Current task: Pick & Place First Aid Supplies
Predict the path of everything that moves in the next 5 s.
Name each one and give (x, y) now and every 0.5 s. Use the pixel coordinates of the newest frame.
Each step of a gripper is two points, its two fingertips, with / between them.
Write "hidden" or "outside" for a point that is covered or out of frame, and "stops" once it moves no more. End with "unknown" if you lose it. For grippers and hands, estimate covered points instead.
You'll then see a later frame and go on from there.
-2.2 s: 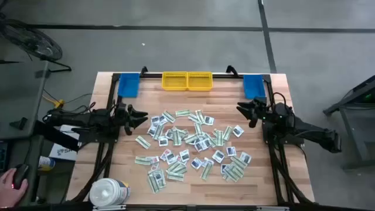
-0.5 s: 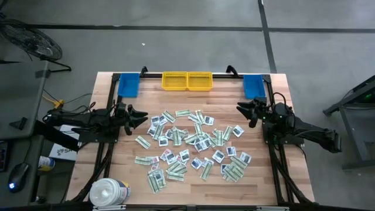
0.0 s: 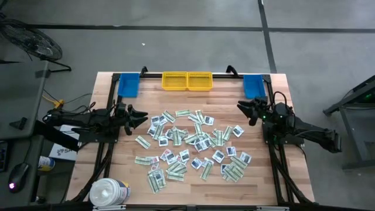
robot's right gripper: (237, 106)/(238, 102) (239, 108)/(242, 105) (238, 116)/(242, 113) (239, 130)/(243, 126) (241, 131)/(245, 128) (242, 132)/(246, 130) (242, 133)/(244, 132) (244, 132)/(244, 132) (244, 116)/(244, 116) (251, 98)/(251, 98) (254, 90)/(254, 90)

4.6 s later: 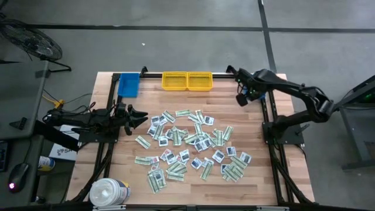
robot's right gripper: (254, 97)/(254, 97) (253, 88)/(253, 88) (254, 81)/(254, 81) (257, 88)/(257, 88) (259, 90)/(260, 90) (256, 94)/(261, 93) (262, 96)/(267, 94) (253, 103)/(258, 101) (245, 123)/(249, 120) (234, 127)/(238, 126) (231, 129)/(235, 129)

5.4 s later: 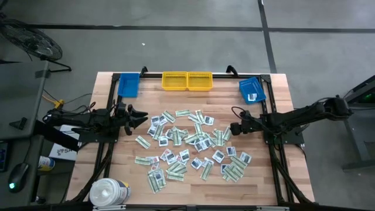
wrapped adhesive bandage: (228, 133) (228, 133) (228, 133) (227, 133) (226, 134) (226, 134) (226, 134) (224, 130) (220, 112) (212, 95) hidden
robot's right gripper: (230, 130)/(233, 129) (230, 131)/(233, 130) (230, 130)/(232, 130) (230, 128)/(231, 128) (228, 128)/(232, 127) (225, 130)/(229, 130) (228, 131)/(229, 131) (226, 128)/(226, 128) (221, 106)/(221, 106) (210, 90)/(210, 90) (202, 79)/(202, 79)

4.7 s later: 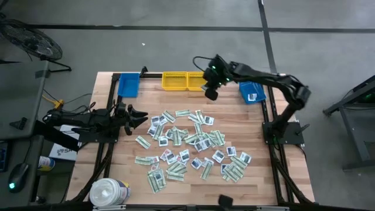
wrapped adhesive bandage: (207, 90) hidden hidden hidden hidden hidden hidden hidden hidden (200, 85) (200, 85)
robot's right gripper: (205, 86)/(205, 86) (201, 75)/(201, 75) (200, 82)/(200, 82) (201, 85)/(201, 85) (202, 88)/(202, 87) (203, 88)/(203, 84) (197, 98)/(197, 94) (188, 106)/(190, 103) (189, 110)/(191, 108) (187, 112)/(190, 110) (187, 112)/(189, 110)

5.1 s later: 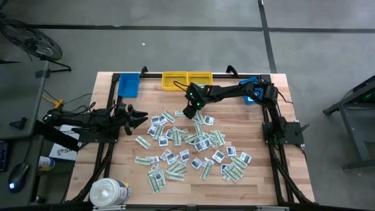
wrapped adhesive bandage: (182, 113) (183, 115) (182, 115) (183, 102) (188, 90) (196, 86) (201, 84) stops
robot's right gripper: (187, 112)/(189, 110) (188, 113)/(189, 112) (188, 111)/(188, 111) (185, 100)/(185, 100) (196, 79)/(196, 79) (204, 77)/(204, 77) (205, 82)/(205, 82) (204, 84)/(205, 83) (202, 90)/(204, 88) (203, 106)/(205, 104) (201, 109)/(203, 107)

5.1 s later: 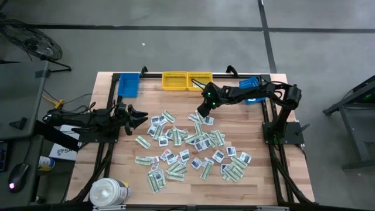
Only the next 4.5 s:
wrapped adhesive bandage: (200, 117) (200, 117) (200, 117) (200, 117) (199, 118) (199, 118) (202, 104) (205, 89) (205, 94) (205, 102)
robot's right gripper: (200, 109)/(203, 106) (198, 113)/(202, 110) (197, 117)/(201, 114) (198, 118)/(201, 115) (199, 116)/(200, 116) (198, 115)/(198, 115) (200, 101)/(200, 101) (205, 85)/(205, 85) (205, 78)/(205, 78) (206, 81)/(206, 81)

